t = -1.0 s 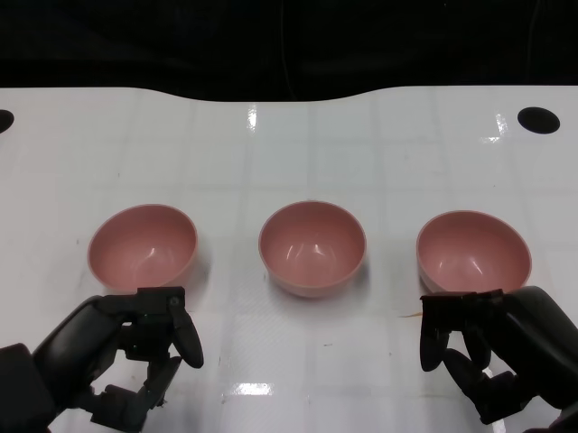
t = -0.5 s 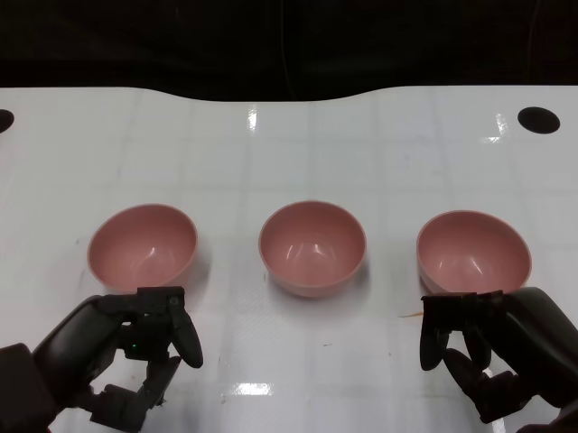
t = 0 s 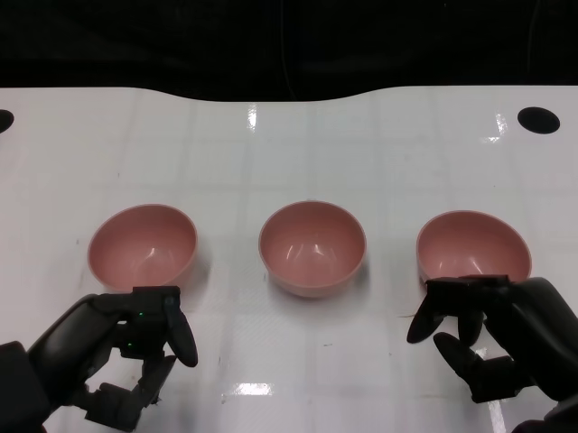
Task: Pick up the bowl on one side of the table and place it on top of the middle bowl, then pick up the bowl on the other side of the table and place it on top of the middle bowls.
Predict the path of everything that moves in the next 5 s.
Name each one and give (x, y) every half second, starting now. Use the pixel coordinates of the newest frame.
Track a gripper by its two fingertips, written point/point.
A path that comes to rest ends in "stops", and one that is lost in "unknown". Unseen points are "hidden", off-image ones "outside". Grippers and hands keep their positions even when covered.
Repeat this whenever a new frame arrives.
pink bowl: (472, 259) (472, 259) (472, 257) (471, 254) (463, 243) (422, 212) (360, 199) (323, 216) (309, 242) (305, 246) (304, 245)
left gripper: (172, 356)/(192, 364) (170, 356)/(189, 364) (171, 359)/(190, 367) (172, 361)/(191, 369) (172, 362)/(191, 371) (176, 362)/(195, 371) (179, 360)/(199, 369) (180, 360)/(200, 368) (183, 358)/(203, 367) (182, 355)/(201, 364) (176, 346)/(197, 332)
right gripper: (435, 336)/(410, 341) (442, 318)/(419, 241) (443, 317)/(422, 247) (445, 315)/(425, 253) (445, 296)/(438, 252) (416, 266)/(420, 230) (365, 256)/(370, 216) (332, 272)/(326, 233) (329, 302)/(294, 247) (330, 307)/(287, 222) (353, 313)/(316, 240)

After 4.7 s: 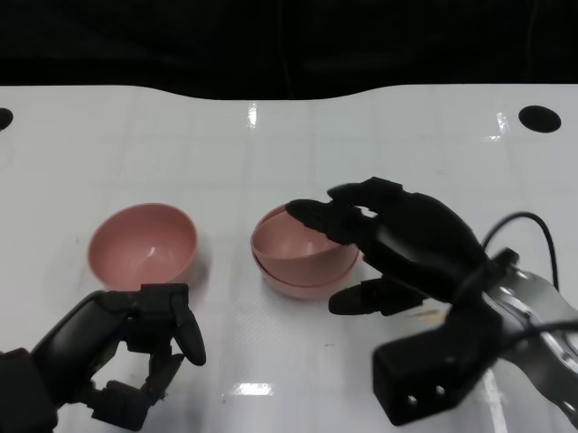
pink bowl: (144, 253) (144, 253) (144, 253) (144, 253) (144, 253) (144, 250) (151, 220) (189, 180) (251, 173) (299, 195) (300, 235)
left gripper: (182, 354)/(201, 364) (172, 341)/(194, 311) (163, 327)/(188, 259) (154, 314)/(182, 207) (147, 331)/(181, 241) (146, 314)/(173, 263) (159, 278)/(178, 233) (194, 241)/(201, 192) (244, 233)/(249, 181) (280, 241)/(300, 192) (275, 252)/(323, 215)
right gripper: (330, 306)/(287, 207) (368, 318)/(336, 261) (407, 331)/(384, 315) (446, 344)/(433, 369) (442, 344)/(427, 368) (444, 347)/(430, 370) (444, 347)/(430, 371) (444, 347)/(429, 371) (441, 347)/(427, 372) stops

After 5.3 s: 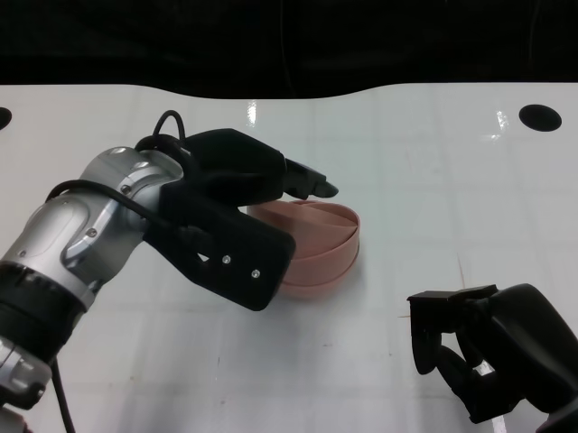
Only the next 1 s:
left gripper: (278, 255)/(337, 191) (253, 271)/(303, 148) (207, 286)/(226, 238)

